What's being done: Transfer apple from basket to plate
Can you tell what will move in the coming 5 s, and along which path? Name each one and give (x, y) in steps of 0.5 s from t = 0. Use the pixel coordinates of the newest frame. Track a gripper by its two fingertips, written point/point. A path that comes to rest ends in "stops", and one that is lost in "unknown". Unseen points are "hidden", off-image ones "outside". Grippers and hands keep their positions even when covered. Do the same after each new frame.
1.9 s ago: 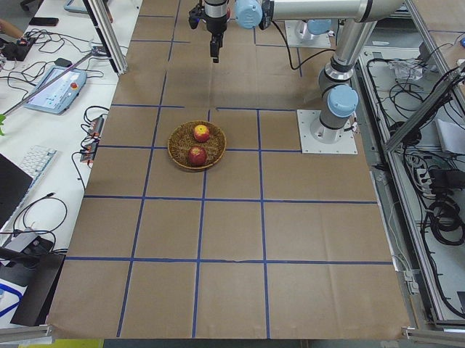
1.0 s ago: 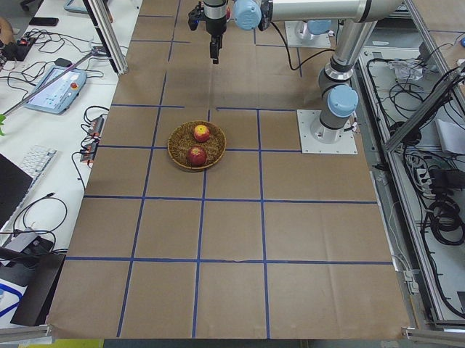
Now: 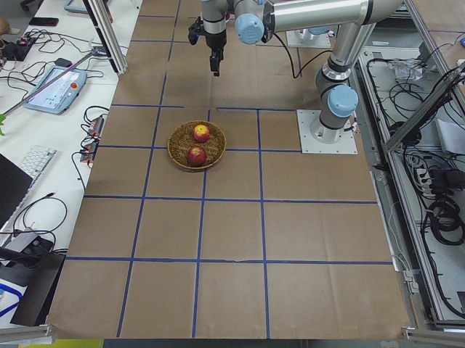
red-yellow apple: (201, 133) (201, 133) (201, 133) (201, 133) (201, 133) (201, 133) (201, 134) (203, 112) (206, 88) (208, 65) (210, 64)
right gripper: (217, 75)/(216, 67) (210, 96)/(210, 87) (204, 116)/(204, 106) (197, 136)/(198, 125) (196, 140)/(198, 128) (195, 143)/(198, 131) (196, 142)/(200, 132) (200, 119)/(202, 110) (205, 95)/(205, 86) (209, 71)/(208, 63) (210, 70)/(209, 62)

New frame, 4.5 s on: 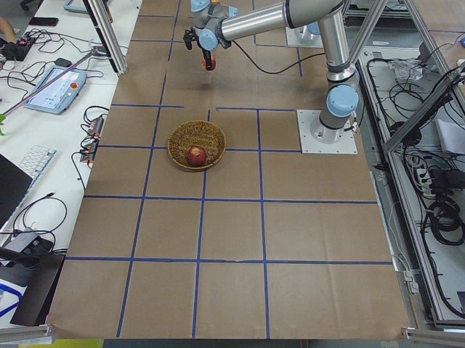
left gripper: outside outside outside outside outside outside outside (211, 43)/(211, 36) (211, 52)/(211, 44) (211, 66)/(211, 58) (210, 70)/(210, 61)

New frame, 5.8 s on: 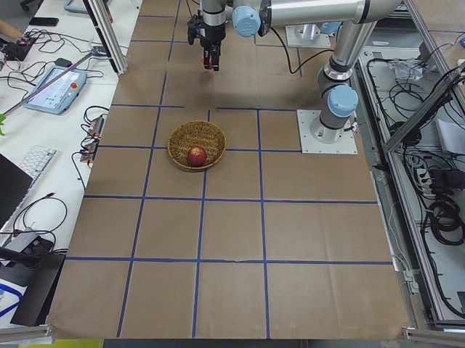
red-yellow apple: (209, 60) (200, 29) hidden hidden hidden hidden hidden hidden hidden hidden hidden
left gripper: (207, 67)/(209, 58) (199, 35)/(200, 26) outside outside outside outside outside outside outside outside outside

